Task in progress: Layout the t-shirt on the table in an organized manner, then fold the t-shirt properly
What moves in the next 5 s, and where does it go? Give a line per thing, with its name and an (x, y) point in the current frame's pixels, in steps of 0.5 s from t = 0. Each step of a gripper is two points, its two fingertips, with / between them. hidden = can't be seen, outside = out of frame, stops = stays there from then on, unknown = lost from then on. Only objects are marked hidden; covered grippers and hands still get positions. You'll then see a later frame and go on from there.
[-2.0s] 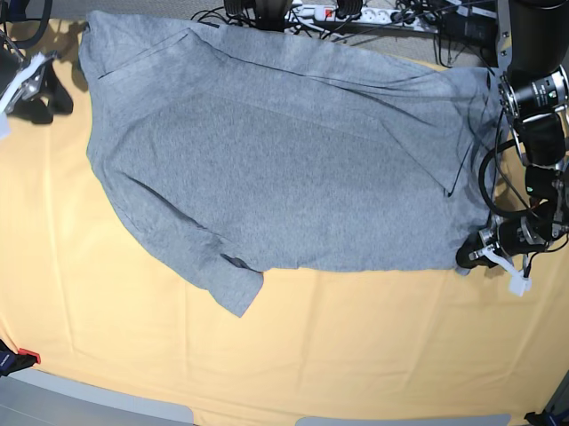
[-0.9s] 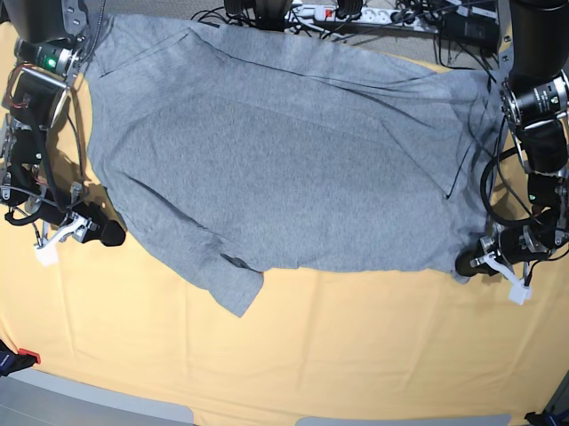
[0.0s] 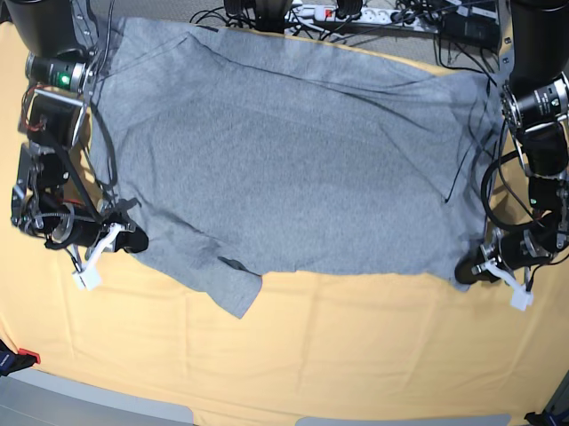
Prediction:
grey t-shirt: (283, 161) (276, 226) (271, 211) (262, 196) (254, 182) (250, 172) (248, 167) (247, 166) (247, 166) (248, 165) (255, 164)
robot's left gripper: (462, 277)/(461, 277) (467, 341)/(465, 341) (430, 317)/(428, 317) (433, 292)/(431, 291) (468, 279)/(466, 278) (477, 260)/(476, 260) (479, 249)/(463, 238) (479, 252)/(462, 242) stops
robot's right gripper: (143, 251)/(141, 251) (122, 293)/(120, 293) (136, 283)/(134, 283) (123, 247)/(121, 248) (108, 232)/(106, 233) (106, 218)/(104, 219) (112, 217)/(91, 231) (154, 253)/(133, 262) (185, 270)/(166, 269) (204, 256)/(202, 256) (189, 259)/(188, 260)

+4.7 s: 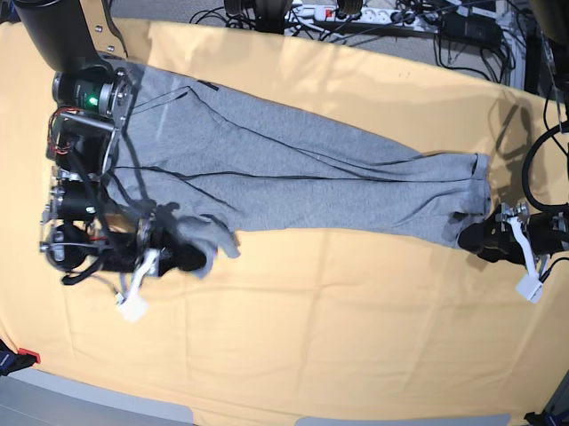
grey t-shirt: (249, 165) (258, 163) (263, 162) (264, 162) (265, 162) (265, 162) (265, 162) (265, 162) (275, 164) (293, 170) (283, 172)
robot's left gripper: (479, 253)/(462, 242) (479, 254)/(462, 244) (485, 265)/(468, 255) (499, 284)/(481, 273) (539, 293)/(521, 285) (566, 250)/(551, 252) (520, 209)/(506, 216) (465, 202)/(452, 204) (469, 197)/(467, 197) (496, 228)/(494, 228) (458, 242)/(456, 241)
robot's right gripper: (202, 264)/(201, 264) (190, 205)/(189, 207) (179, 126)/(178, 128) (182, 110)/(171, 125) (149, 144)/(138, 155) (162, 137)/(161, 138) (162, 136)/(161, 137) (162, 137)/(161, 137) (162, 137)/(161, 137) (171, 145)/(170, 146) (171, 145)/(170, 146)

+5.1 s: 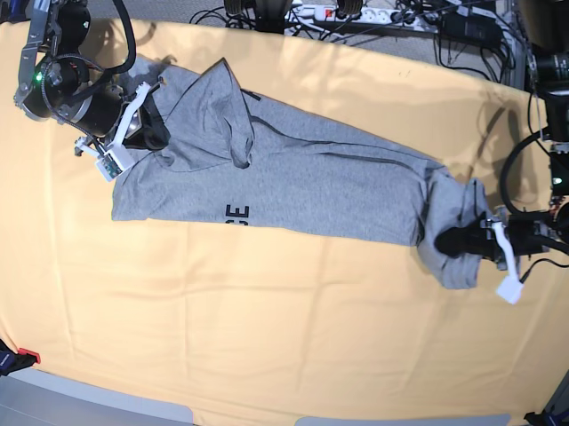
grey t-shirt: (278, 172) (262, 166) (251, 163) stops
robot's left gripper: (445, 245)/(443, 244) (369, 227)/(367, 226) (341, 226)/(340, 225) (328, 216)/(315, 209) (337, 243)/(332, 240) (343, 256)/(343, 256) (408, 245)/(408, 245) (362, 218)/(362, 218) (327, 201)/(327, 201) (403, 237)/(403, 237) (491, 262)/(491, 261)
robot's right gripper: (171, 145)/(170, 146) (171, 145)/(170, 146) (171, 145)/(170, 146) (171, 145)/(170, 146) (171, 145)/(170, 146) (171, 145)/(170, 146) (172, 145)/(171, 146) (172, 146)/(171, 147) (172, 147)/(171, 148) (166, 170)/(139, 186) (107, 146)/(79, 148)

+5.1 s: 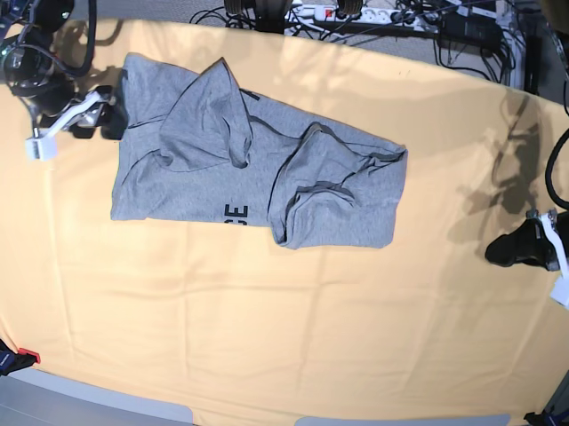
grey t-shirt: (252, 161) (252, 161) (251, 160) (227, 157) (182, 155) (206, 157) (257, 165) (286, 153) (296, 154) stops
robot's left gripper: (490, 258)/(490, 258) (490, 257)/(490, 257) (490, 257)/(490, 257) (490, 257)/(490, 257) (490, 257)/(490, 257) (480, 254)/(480, 254) (479, 253)/(479, 253) (478, 251)/(478, 251) (478, 251)/(478, 251) (415, 212)/(415, 211) (315, 97)/(315, 97)
robot's right gripper: (120, 141)/(93, 143) (150, 134)/(129, 133) (200, 153)/(180, 156) (171, 152)/(168, 153) (97, 168)/(92, 171) (187, 177)/(183, 182) (290, 172)/(286, 178) (324, 150)/(299, 211) (257, 186)/(256, 188) (258, 224)/(257, 225) (256, 248)/(255, 249)

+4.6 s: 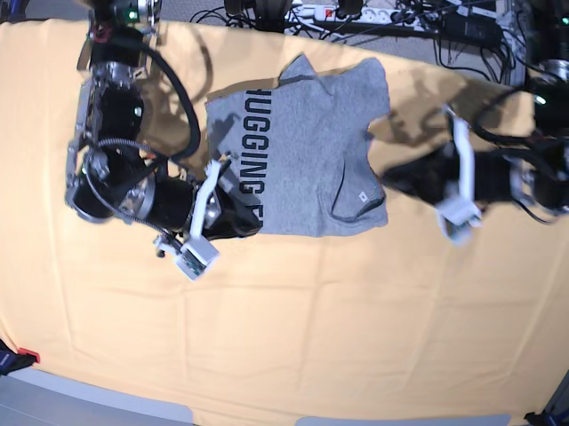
grey t-shirt: (297, 154) (296, 152) (295, 149) (293, 153) (290, 160) (287, 168) (286, 161) (285, 152) stops
robot's left gripper: (388, 180)/(387, 180) (302, 89)/(302, 88) (306, 73)/(306, 73) (331, 126)/(331, 125) (357, 223)/(357, 222) (391, 265)/(391, 264) (435, 264)/(435, 264) (430, 245)/(430, 244) (426, 237)/(425, 237) (412, 164)/(412, 163) (423, 41)/(423, 41)
robot's right gripper: (260, 227)/(259, 229) (251, 253)/(250, 254) (248, 225)/(247, 226) (241, 198)/(241, 199) (223, 154)/(222, 156) (173, 184)/(173, 185) (214, 148)/(213, 149) (233, 94)/(232, 95) (188, 163)/(187, 164) (118, 123)/(117, 124) (70, 29)/(69, 29)

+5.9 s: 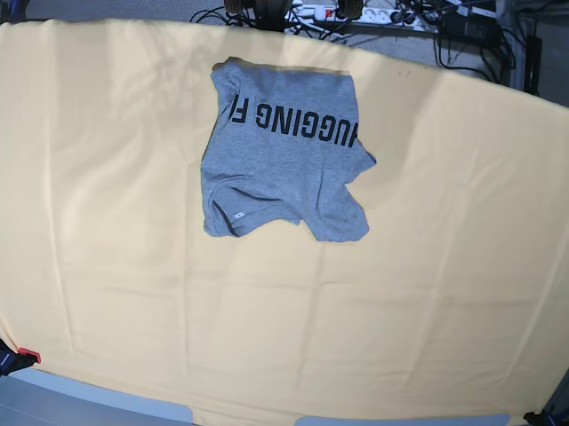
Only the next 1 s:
robot's left gripper: outside outside (363, 20)/(362, 20)

